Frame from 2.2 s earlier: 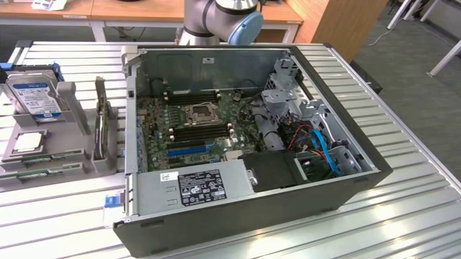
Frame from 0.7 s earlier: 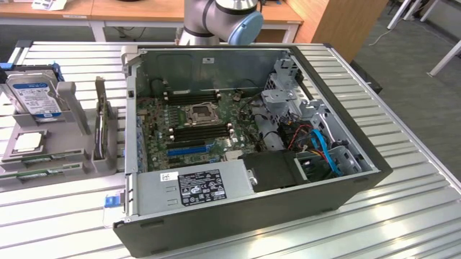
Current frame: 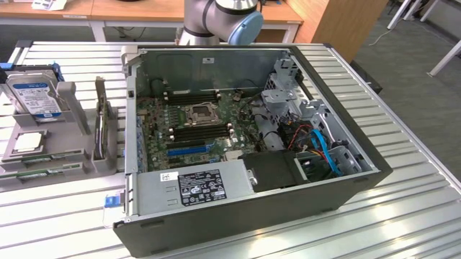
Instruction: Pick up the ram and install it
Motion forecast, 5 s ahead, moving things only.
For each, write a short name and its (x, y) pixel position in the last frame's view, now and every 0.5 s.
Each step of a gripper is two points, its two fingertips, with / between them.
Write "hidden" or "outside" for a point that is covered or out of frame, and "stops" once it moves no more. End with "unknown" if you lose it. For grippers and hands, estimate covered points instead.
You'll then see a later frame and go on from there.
black robot gripper: (1, 82)/(3, 75) (0, 85)/(3, 77) (0, 88)/(3, 79) (1, 91)/(5, 83) (2, 95)/(6, 87) (5, 100)/(9, 92) (8, 104)/(12, 96) (11, 108)/(14, 100) (13, 112)/(17, 104) (16, 115)/(19, 107) (18, 119)/(21, 111)

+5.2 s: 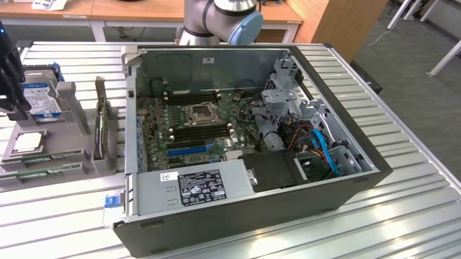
black robot gripper: (19, 120)/(22, 112) (21, 124)/(25, 116) (24, 127)/(27, 119) (26, 131)/(30, 123) (28, 133)/(31, 125) (30, 136)/(33, 128) (32, 137)/(34, 129) (32, 138)/(35, 130) (32, 139)/(34, 131) (31, 142)/(34, 134) (30, 144)/(33, 136)

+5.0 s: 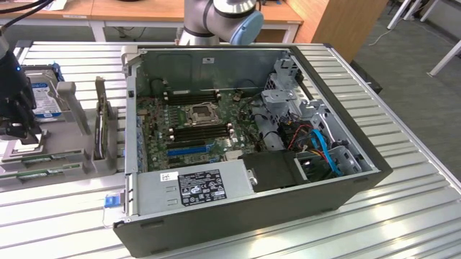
black robot gripper: (30, 144)/(33, 136) (29, 147)/(32, 139) (28, 151)/(31, 142) (26, 154)/(30, 146) (25, 157)/(29, 148) (24, 158)/(28, 150) (24, 159)/(28, 151) (25, 161)/(29, 152) (26, 162)/(30, 153) stops

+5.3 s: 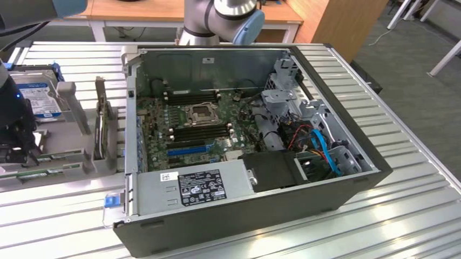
black robot gripper: (30, 165)/(33, 157) (31, 167)/(34, 158) (32, 168)/(35, 159) (33, 169)/(36, 160) (35, 171)/(38, 162) (37, 172)/(40, 164) (38, 173)/(41, 165) (39, 174)/(42, 165) (41, 173)/(44, 164) (43, 172)/(45, 163) (45, 171)/(48, 163)

